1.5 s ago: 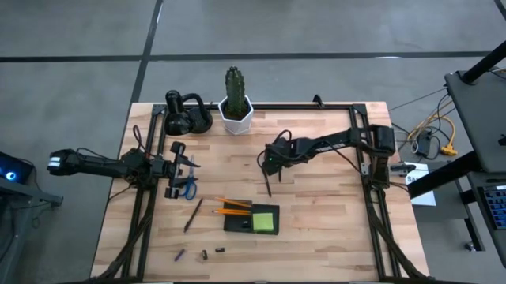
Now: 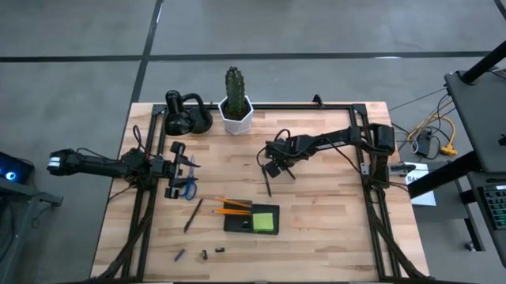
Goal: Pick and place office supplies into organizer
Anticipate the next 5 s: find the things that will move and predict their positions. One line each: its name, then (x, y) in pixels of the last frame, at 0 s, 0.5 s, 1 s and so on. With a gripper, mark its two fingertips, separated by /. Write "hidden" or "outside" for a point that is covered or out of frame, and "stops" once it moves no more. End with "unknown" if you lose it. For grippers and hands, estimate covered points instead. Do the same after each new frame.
black pen: (285, 167) (279, 165) (274, 164) (264, 170) (256, 179) (242, 194) (236, 201) (238, 202) stops
robot's right gripper: (282, 164)/(283, 164) (279, 162)/(279, 162) (272, 159)/(272, 159) (259, 166)/(259, 165) (255, 177)/(256, 176) (237, 190)/(237, 190) (231, 199)/(231, 199) (234, 200)/(234, 200) (235, 203)/(235, 203) stops

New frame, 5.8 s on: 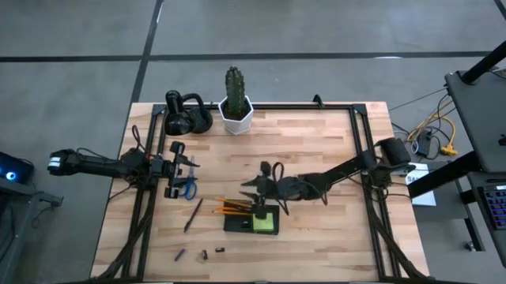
robot's right gripper: (238, 191)/(239, 186) (257, 163)/(263, 155) (255, 164)/(264, 156) (260, 175)/(269, 169) (265, 178)/(274, 171) (265, 179)/(273, 172) (266, 182)/(273, 176) (267, 182)/(272, 177) (270, 181)/(270, 181) (270, 180)/(270, 180) (263, 177)/(263, 176)

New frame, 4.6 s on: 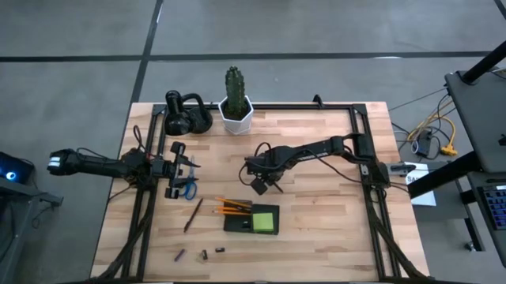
black pen: (271, 181) (264, 175) (247, 169) (243, 182) (238, 194) (240, 204) (241, 200) (239, 204) stops
robot's right gripper: (270, 180)/(270, 179) (261, 175)/(261, 174) (248, 170)/(248, 170) (229, 176)/(229, 175) (229, 190)/(229, 190) (233, 198)/(233, 198) (237, 198)/(237, 197) (235, 204)/(235, 203) (237, 206)/(237, 205) (237, 207)/(237, 203) (246, 196)/(247, 191)

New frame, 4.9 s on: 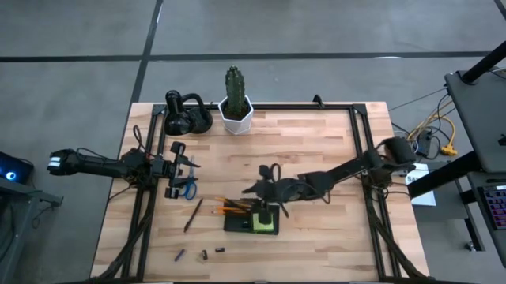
robot's left gripper: (201, 168)/(199, 179) (201, 168)/(199, 179) (201, 168)/(200, 179) (201, 168)/(200, 179) (201, 168)/(200, 179) (202, 169)/(200, 179) (204, 170)/(203, 180) (206, 168)/(204, 178) (209, 165)/(207, 175) (222, 175)/(221, 180) (227, 175)/(227, 181)
robot's right gripper: (241, 200)/(241, 195) (278, 199)/(278, 196) (289, 163)/(289, 162) (309, 157)/(309, 157) (315, 155)/(315, 155) (321, 147)/(321, 147) (322, 147)/(322, 147) (322, 146)/(322, 146) (319, 149)/(319, 149) stops

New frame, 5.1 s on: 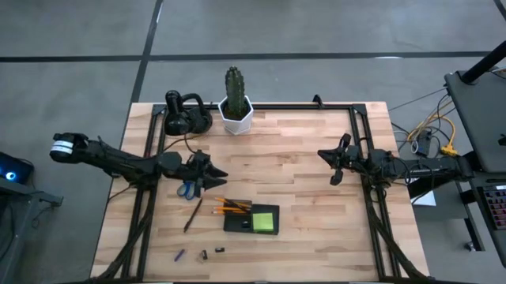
robot's left gripper: (227, 174)/(226, 180) (229, 170)/(227, 174) (234, 173)/(236, 176) (233, 180)/(237, 183) (221, 183)/(227, 186) (207, 193)/(215, 195) (201, 220)/(210, 221) (199, 243)/(209, 244) (203, 256)/(213, 257) stops

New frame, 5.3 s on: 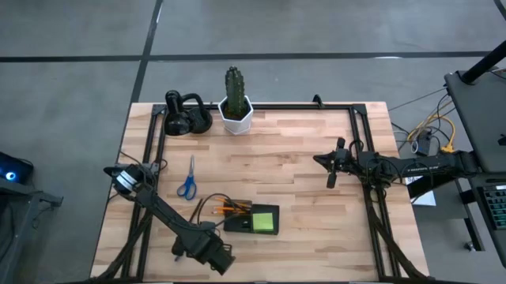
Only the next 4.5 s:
robot's left gripper: (200, 254)/(210, 256) (200, 255)/(209, 257) (200, 255)/(209, 257) (202, 255)/(207, 256) (204, 256)/(204, 256) (202, 261)/(202, 261) (199, 257)/(199, 257) (207, 243)/(207, 243) (219, 231)/(219, 231) (226, 226)/(226, 226)

